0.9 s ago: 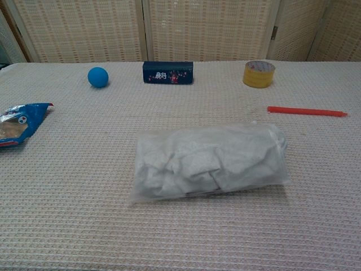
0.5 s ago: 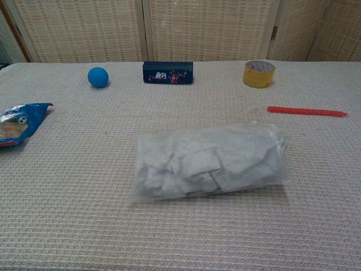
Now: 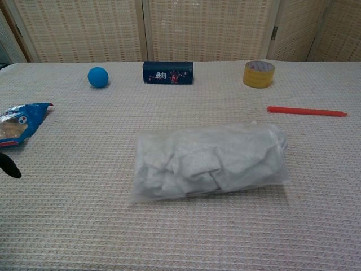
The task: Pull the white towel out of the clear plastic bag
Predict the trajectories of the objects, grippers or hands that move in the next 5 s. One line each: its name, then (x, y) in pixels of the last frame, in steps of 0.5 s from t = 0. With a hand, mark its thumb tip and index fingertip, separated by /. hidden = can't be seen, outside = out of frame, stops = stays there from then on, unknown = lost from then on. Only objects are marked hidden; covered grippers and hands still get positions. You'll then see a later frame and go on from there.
left robot hand: (0, 218)/(19, 176) (74, 230)/(83, 207) (104, 228)/(120, 193) (128, 217)/(137, 189) (139, 210)/(147, 184) (140, 202)/(147, 182) (138, 194)/(142, 185) (137, 190)/(139, 186) (134, 186)/(137, 182) (132, 182)/(135, 178) (128, 177)/(131, 173)
right robot hand: outside outside outside outside outside outside outside (360, 151)/(336, 116) (319, 152)/(298, 120) (281, 151)/(267, 130) (277, 149)/(273, 135)

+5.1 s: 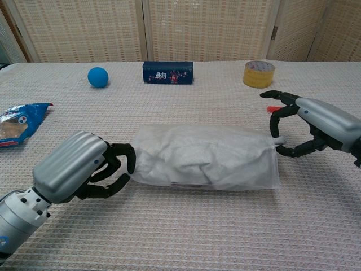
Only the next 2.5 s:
clear plastic bag: (204, 157) (196, 158) (161, 144) (130, 137) (117, 138) (117, 139)
white towel: (208, 158) (216, 159) (265, 150) (295, 140) (305, 140) (305, 140)
left robot hand: (127, 176)/(130, 172) (116, 166)/(119, 162) (86, 148)/(88, 144) (55, 143)/(59, 137) (46, 158)/(55, 136) (39, 171)/(43, 143)
right robot hand: (277, 148)/(275, 136) (297, 139)/(297, 128) (340, 114)/(339, 103) outside outside outside

